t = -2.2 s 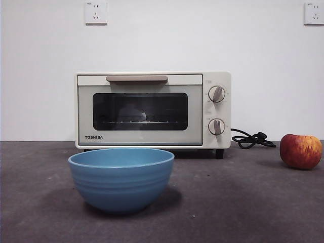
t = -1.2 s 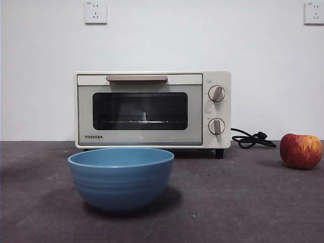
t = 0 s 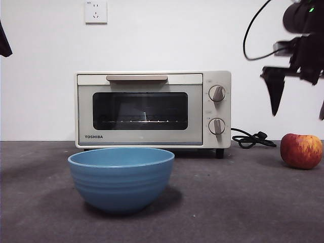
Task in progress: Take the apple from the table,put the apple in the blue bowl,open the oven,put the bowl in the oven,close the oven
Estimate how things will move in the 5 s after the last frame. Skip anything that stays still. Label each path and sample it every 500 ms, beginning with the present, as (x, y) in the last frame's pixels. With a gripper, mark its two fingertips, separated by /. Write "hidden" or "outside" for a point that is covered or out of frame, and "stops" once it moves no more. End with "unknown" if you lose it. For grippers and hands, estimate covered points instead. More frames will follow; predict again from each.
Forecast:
red and yellow apple: (301, 151) (301, 151) (306, 143) (275, 61) (161, 56) (127, 95) (120, 148) (121, 151) (117, 172) stops
left gripper: (8, 56)/(11, 54) (8, 56)/(11, 54) (6, 57)/(9, 55) (8, 56)/(11, 54) (7, 57)/(10, 55) (6, 57)/(9, 55) (6, 58)/(9, 56) (6, 58)/(9, 56) (28, 40)/(31, 37) (85, 44)/(88, 41) (123, 54)/(125, 52)
right gripper: (274, 115)/(321, 120) (273, 150)/(322, 153) (286, 148)/(323, 149) (253, 65)/(294, 68) (133, 56)/(185, 71) (97, 100)/(153, 110) (89, 159)/(146, 159) (91, 163)/(146, 162) (129, 64)/(188, 73) outside (302, 81)/(308, 84)

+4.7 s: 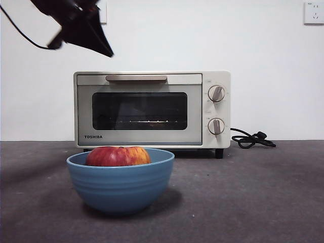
oven door with glass window: (140, 109) (140, 109) (140, 109) (139, 110) (137, 111) (132, 130) (130, 142) (130, 150) stops
left gripper: (110, 57)/(113, 55) (130, 53)/(132, 51) (131, 76)/(133, 74) (124, 77)/(126, 75) (120, 83)/(123, 80) (104, 133)/(107, 131) (97, 151)/(100, 149) (83, 134)/(87, 132) (41, 70)/(47, 67) outside outside
right gripper: outside (301, 81)/(306, 83) (233, 64)/(237, 69) (232, 63)/(236, 68) (232, 62)/(236, 67) (233, 62)/(237, 67) (234, 62)/(238, 67) (222, 73)/(232, 80) (187, 98)/(213, 110) (154, 137)/(199, 147) (160, 152)/(195, 158)

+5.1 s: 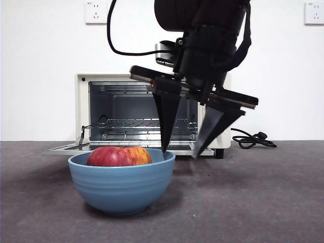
red and yellow apple: (118, 173) (121, 169) (122, 106) (155, 89) (166, 99) (166, 101) (161, 105) stops
blue bowl: (121, 181) (125, 179) (123, 116) (152, 95) (162, 105) (163, 107) (160, 111) stops
left gripper: outside outside outside (1, 14)/(5, 12) (1, 16)/(4, 14) (1, 16)/(3, 14) (1, 16)/(3, 14) (1, 16)/(4, 14) (2, 16)/(6, 13) (14, 33)/(19, 31) (33, 77)/(37, 74)
right gripper: (164, 153)/(194, 158) (167, 168)/(177, 170) (159, 113)/(164, 115) (177, 96)/(180, 98) (185, 106)/(188, 107) (185, 107)/(190, 109) (179, 108)/(194, 112) (177, 105)/(198, 108) (179, 86)/(200, 89) (190, 48)/(211, 50) outside

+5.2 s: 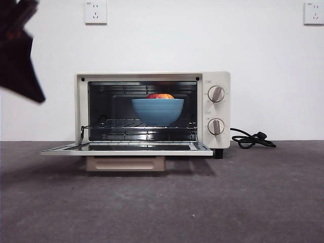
blue bowl: (158, 111) (158, 111) (158, 111) (158, 111) (158, 110) (159, 107) (160, 105) (159, 108) stops
oven door with glass window: (130, 150) (130, 150) (130, 150) (130, 150) (130, 147) (132, 132) (137, 112) (140, 109) stops
left gripper: (40, 103)/(45, 99) (22, 149)/(27, 146) (25, 152)/(29, 149) (39, 177)/(42, 174) (46, 164)/(48, 162) (59, 136)/(61, 134) (76, 98)/(78, 96) (73, 67)/(76, 66) (41, 51)/(45, 48) outside outside
right gripper: outside outside (271, 3)/(275, 6) (271, 5)/(274, 8) (271, 5)/(274, 8) (271, 5)/(274, 8) (271, 5)/(275, 8) (277, 9)/(281, 12) (290, 17)/(294, 21) stops

